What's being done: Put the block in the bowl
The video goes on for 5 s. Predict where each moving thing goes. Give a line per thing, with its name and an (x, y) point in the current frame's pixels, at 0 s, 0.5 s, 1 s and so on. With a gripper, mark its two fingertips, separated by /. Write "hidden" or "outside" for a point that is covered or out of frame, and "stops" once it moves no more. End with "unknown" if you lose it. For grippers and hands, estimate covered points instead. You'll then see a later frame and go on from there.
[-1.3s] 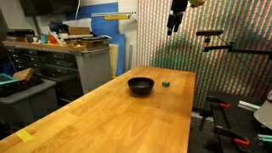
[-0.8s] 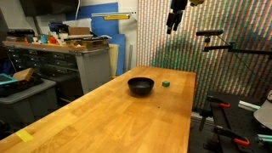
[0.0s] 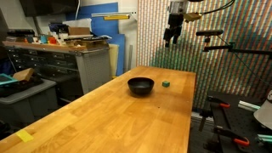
green block: (166, 84) (166, 84) (166, 84) (166, 84) (166, 84) (166, 84) (165, 81) (162, 75) (158, 72) (151, 75) (145, 81)
gripper: (174, 43)/(167, 47) (172, 56)/(164, 60) (171, 67)/(163, 71) (171, 75)/(162, 78) (170, 79)/(161, 83) (169, 83)/(163, 85) (168, 83)/(164, 85) (165, 76)/(162, 78) (159, 67)/(155, 70) (151, 69)/(148, 72) (147, 79)/(144, 82)

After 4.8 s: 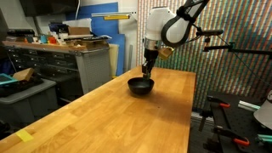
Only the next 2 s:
green block: (147, 76) (143, 84) (139, 87) stops
gripper: (148, 75)/(145, 78) (144, 84)/(142, 87) (141, 82)/(137, 88) (143, 72)/(137, 78) (147, 64)/(141, 68)

